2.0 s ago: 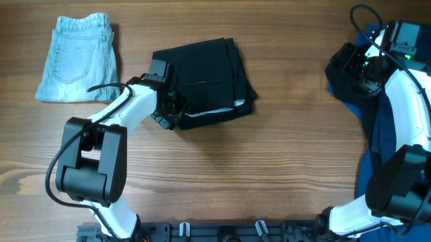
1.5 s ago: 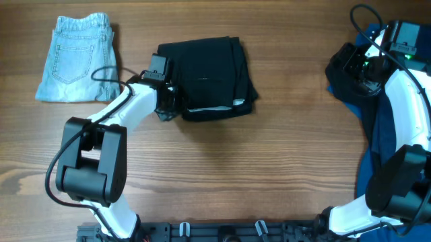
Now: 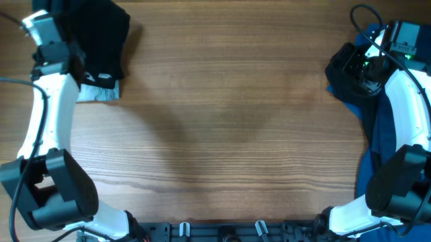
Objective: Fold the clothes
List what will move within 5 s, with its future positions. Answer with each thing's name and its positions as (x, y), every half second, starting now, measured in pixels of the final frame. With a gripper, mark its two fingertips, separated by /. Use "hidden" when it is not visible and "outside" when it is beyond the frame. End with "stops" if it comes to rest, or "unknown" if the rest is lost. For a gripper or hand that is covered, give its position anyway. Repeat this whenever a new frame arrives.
folded black shorts: (82, 39) (78, 43) (75, 48) (73, 51) (73, 51) (75, 52) (75, 52) stops
robot's left gripper: (52, 50)/(53, 50) (51, 74)/(52, 74) (33, 76)/(61, 57) (53, 26)/(54, 25) (115, 56)/(115, 56) (111, 35)/(111, 35) (118, 20)/(118, 20) (130, 35)/(130, 35) (94, 39)/(94, 39) (115, 70)/(115, 70) (52, 56)/(52, 56)

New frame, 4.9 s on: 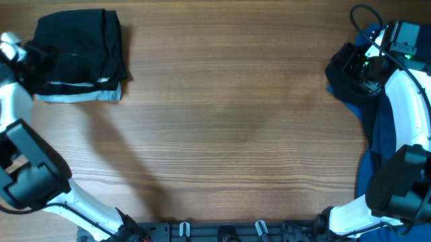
robot's left gripper: (58, 48)/(58, 48) (59, 80)/(59, 80) (74, 25)/(74, 25) (198, 33)/(199, 32) (200, 48)/(233, 47) (194, 49)/(228, 47) stops
robot's right gripper: (333, 59)/(360, 77) (333, 59)/(360, 77) (333, 59)/(360, 77) (333, 59)/(360, 77) (333, 59)/(360, 77) (333, 59)/(360, 77) (310, 44)/(343, 55) (335, 109)/(379, 96) (322, 121)/(360, 116) (316, 118)/(352, 113) (302, 122)/(339, 117)

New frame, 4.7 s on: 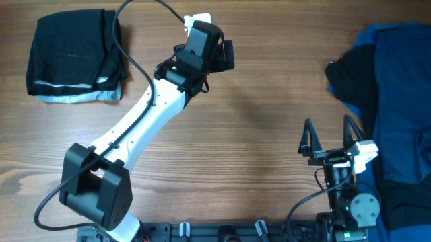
robot's left gripper: (194, 50)/(227, 48) (194, 50)/(227, 48) (194, 49)/(227, 48) (194, 49)/(227, 48) (192, 52)/(226, 50) (155, 55)/(197, 53) (126, 120)/(160, 114) (124, 125)/(153, 120) (112, 132)/(141, 124) (113, 136)/(143, 129) (112, 134)/(146, 131)
robot's right gripper: (309, 120)/(345, 115) (299, 125)/(335, 120) stops

